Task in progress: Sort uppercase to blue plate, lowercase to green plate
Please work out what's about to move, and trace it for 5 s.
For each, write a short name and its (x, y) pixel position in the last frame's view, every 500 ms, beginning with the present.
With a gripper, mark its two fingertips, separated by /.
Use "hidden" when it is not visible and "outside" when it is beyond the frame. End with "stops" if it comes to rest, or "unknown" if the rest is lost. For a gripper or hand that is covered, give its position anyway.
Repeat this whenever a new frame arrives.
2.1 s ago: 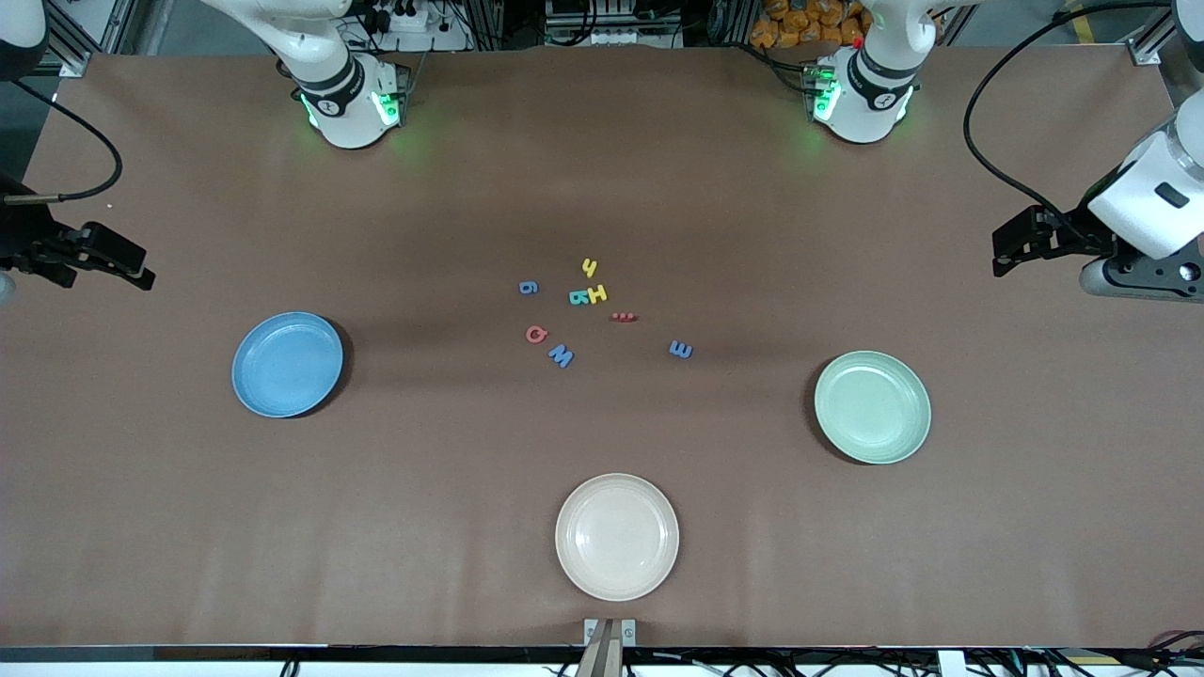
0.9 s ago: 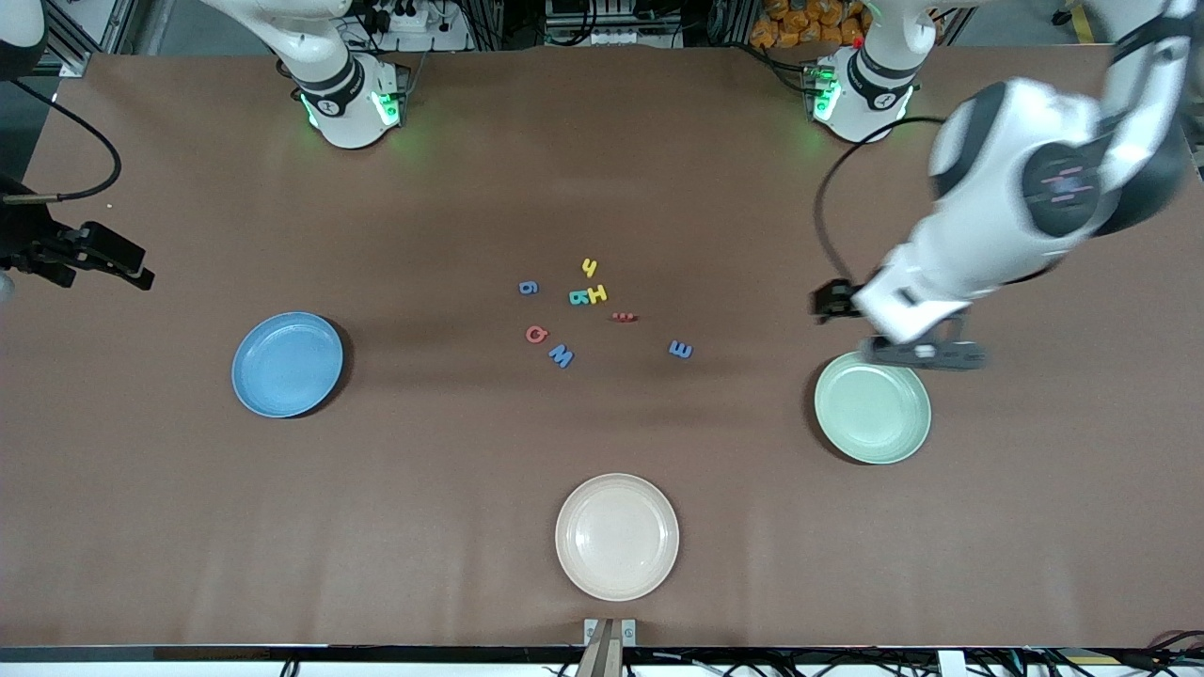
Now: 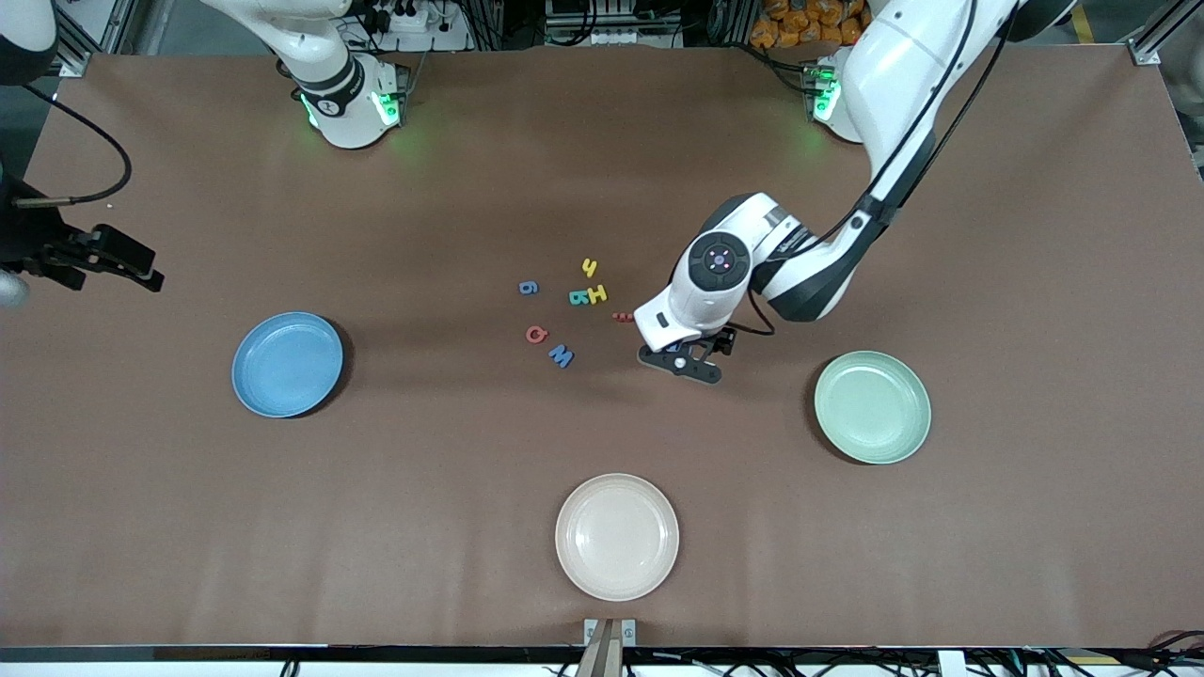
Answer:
robot's left gripper: (657, 334)/(706, 349) (659, 333)/(702, 349) (660, 339)/(700, 354) (664, 346)/(696, 359) (673, 353)/(693, 361) (759, 389)/(782, 393) (865, 406)/(889, 409) (861, 405)/(907, 408) (754, 384)/(805, 378) (687, 357)/(731, 332) (662, 343)/(690, 304)
robot's right gripper: (90, 285)/(162, 286) (171, 307)/(239, 307) (305, 328)/(369, 331) (456, 359)/(509, 367) (496, 339)/(548, 343) (516, 339)/(564, 338) (513, 346)/(559, 338) (512, 342)/(554, 332) (522, 339)/(552, 331) stops

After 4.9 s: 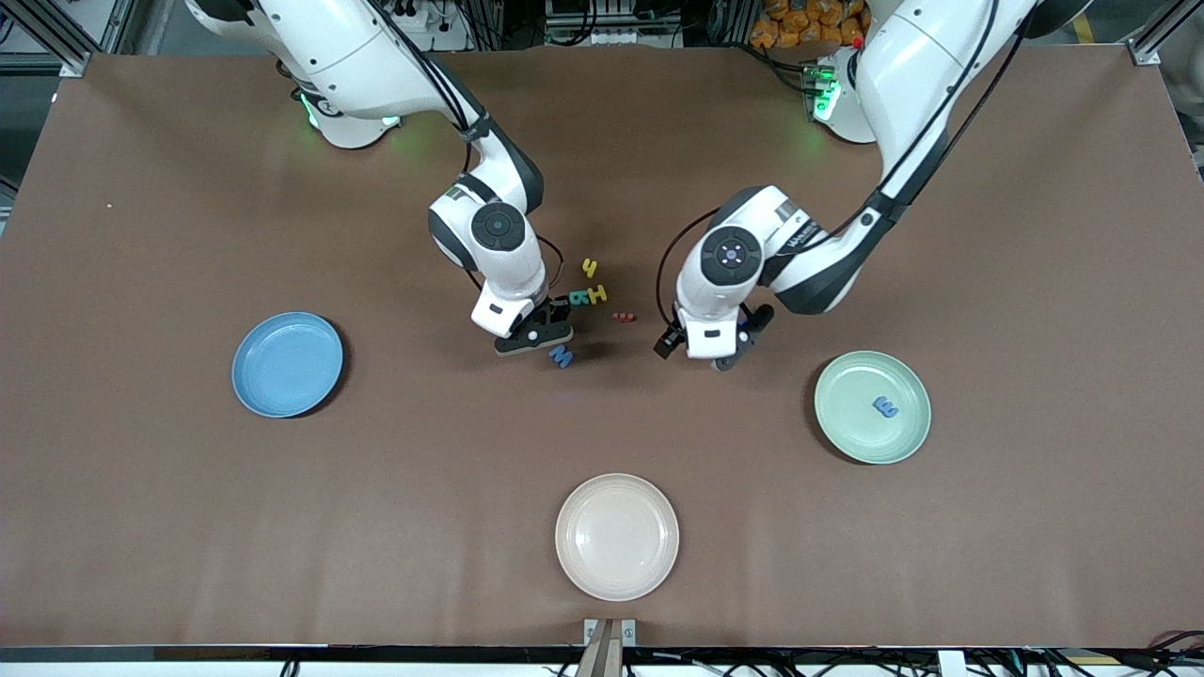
red lowercase w: (623, 316) (623, 316) hidden hidden hidden hidden hidden hidden hidden hidden (873, 391)
robot's left gripper: (667, 346)/(698, 309) (644, 336)/(664, 293) (626, 330)/(643, 288) (623, 328)/(638, 292) (625, 320)/(633, 303) (648, 339)/(651, 334) (767, 385)/(770, 381) (864, 400)/(872, 396) (874, 403)/(918, 389) (877, 380)/(932, 368) (863, 357)/(921, 346)
robot's right gripper: (527, 338)/(548, 332) (510, 347)/(530, 340) (441, 371)/(462, 362) (342, 381)/(363, 369) (324, 366)/(344, 352) (327, 368)/(364, 344) (400, 362)/(442, 345) (466, 367)/(511, 361) (508, 361)/(548, 375) (543, 342)/(575, 365) (546, 344)/(576, 366)

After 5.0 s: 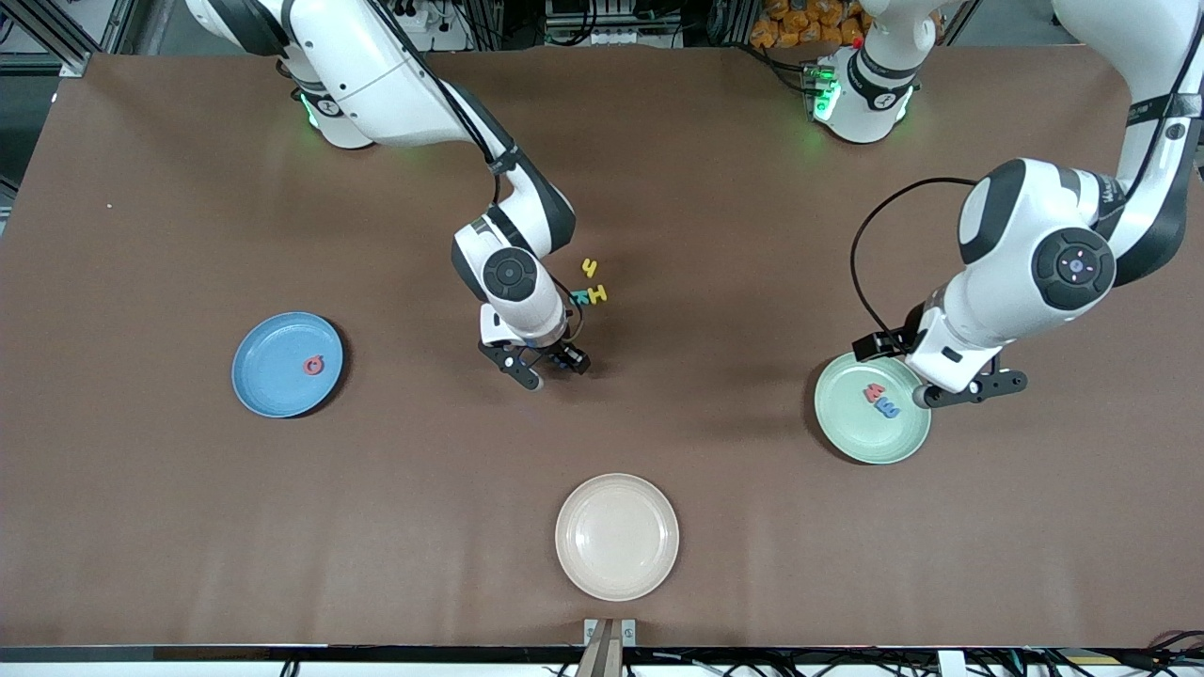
robot's left gripper: (863, 357)/(920, 346) (808, 336)/(866, 331) (802, 333)/(860, 329) (767, 320)/(825, 315) (689, 293)/(746, 287) (593, 263)/(645, 264) (568, 264)/(604, 270) stops
robot's right gripper: (546, 344)/(576, 366) (550, 352)/(571, 367) (549, 356)/(566, 368) (532, 358)/(551, 368) (439, 381)/(461, 385) (321, 376)/(346, 375) (248, 361)/(273, 356) (253, 366)/(293, 358) (304, 375)/(343, 364) (338, 372)/(378, 359) (385, 363)/(427, 346)

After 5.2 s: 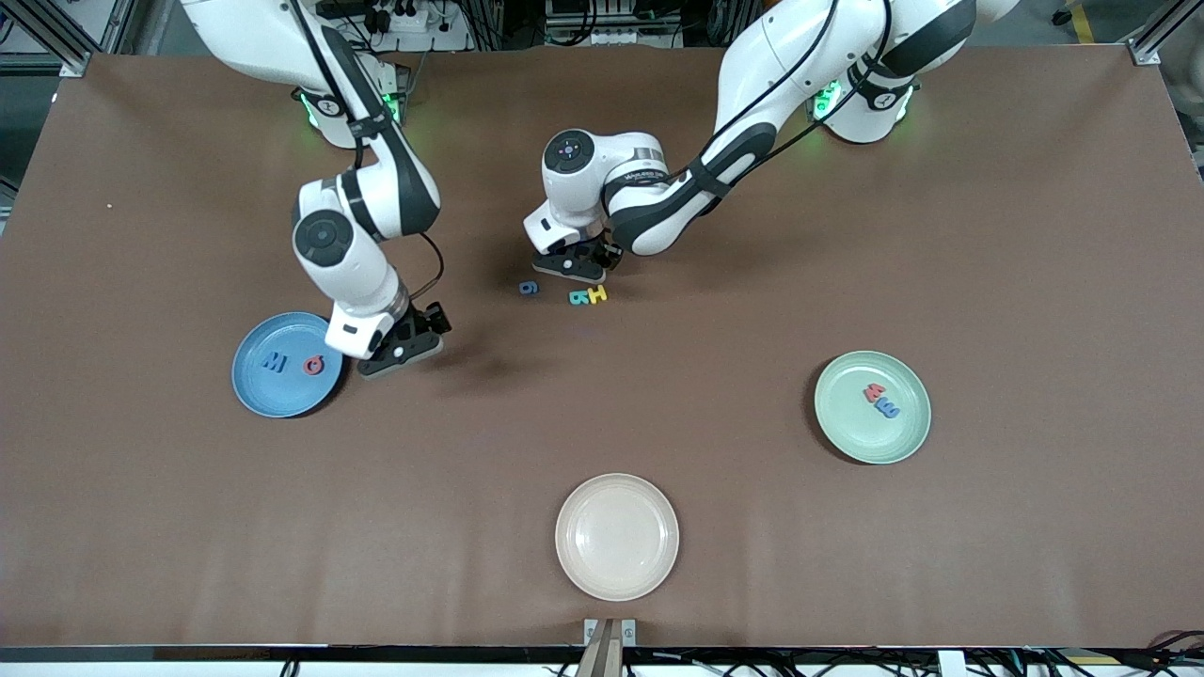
robot's left gripper: (576, 266)/(599, 271) (584, 272)/(596, 274) (620, 327)/(634, 327) (749, 389)/(763, 386) (853, 417)/(869, 415) (854, 408)/(892, 403) (851, 410)/(908, 404) (847, 385)/(906, 380) (814, 365)/(872, 362) (767, 341)/(824, 344) (746, 331)/(803, 337)
robot's right gripper: (399, 359)/(440, 342) (426, 344)/(466, 325) (451, 329)/(489, 310) (500, 287)/(538, 275) (513, 281)/(549, 275) (540, 291)/(577, 285) (556, 301)/(590, 297) (559, 303)/(589, 298) (565, 303)/(583, 300) (559, 306)/(578, 303) (491, 324)/(510, 319)

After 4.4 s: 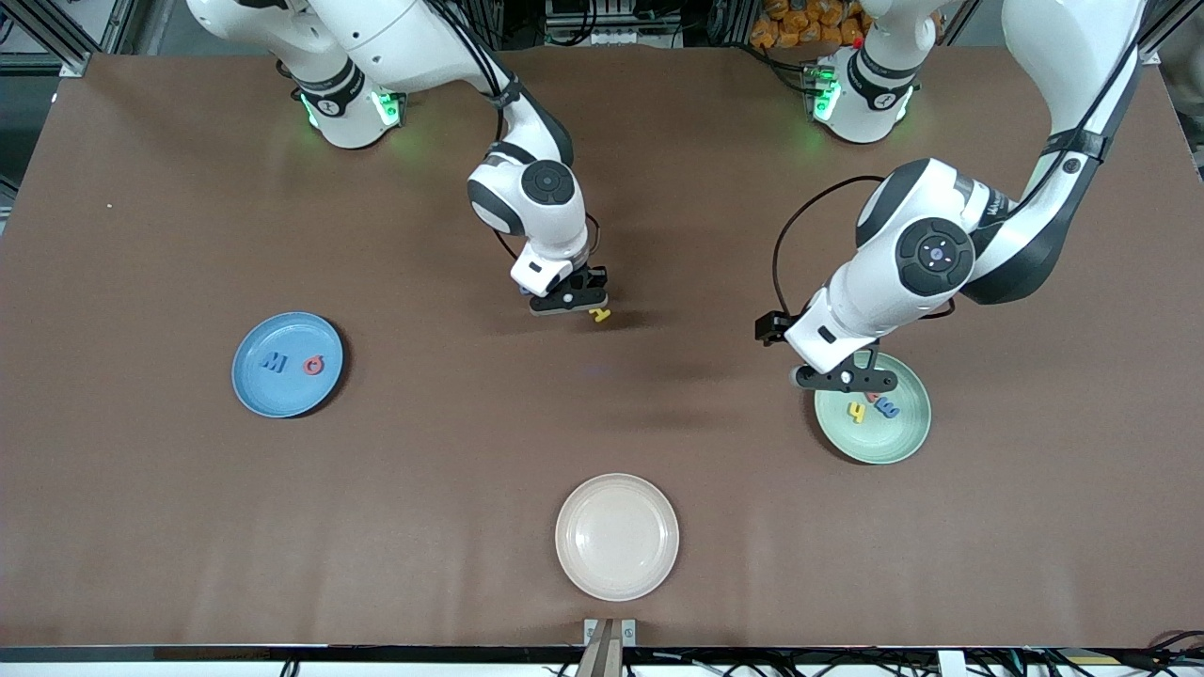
robot's left gripper: (768, 342)/(826, 345) (753, 334)/(811, 339) (639, 295)/(694, 306) (577, 295)/(629, 297) (539, 301)/(588, 293) (532, 306)/(574, 284) (527, 317)/(550, 279) (528, 310)/(537, 268) (530, 302)/(537, 263) (525, 303)/(530, 270) (524, 302)/(528, 279)
robot's right gripper: (562, 305)/(580, 302) (502, 322)/(521, 317) (347, 375)/(367, 365) (281, 368)/(300, 358) (274, 352)/(305, 336) (296, 365)/(337, 343) (315, 379)/(360, 354) stops

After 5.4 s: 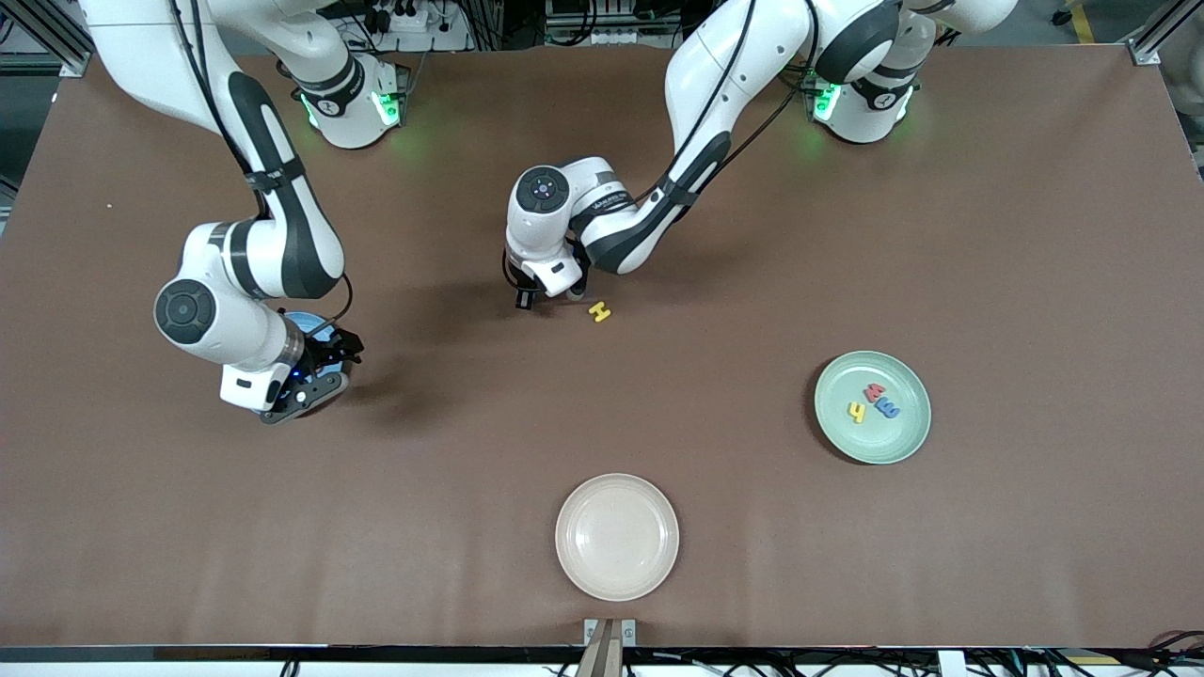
robot's left gripper: (523, 299)/(524, 287) (535, 323)/(539, 311) (637, 359)/(647, 347) (815, 382)/(829, 377) (880, 388)/(898, 385) (882, 401)/(940, 398) (937, 351)/(1013, 347) (954, 297)/(1031, 290) (958, 291)/(1033, 283) (966, 279)/(1040, 272) (970, 272)/(1046, 269)
robot's right gripper: (310, 385)/(355, 359) (320, 387)/(366, 361) (410, 365)/(458, 346) (538, 336)/(584, 319) (567, 338)/(611, 320) (579, 324)/(619, 305) (578, 319)/(610, 302) (584, 319)/(606, 307) (588, 318)/(603, 309) (568, 331)/(583, 323) (455, 366)/(471, 356)

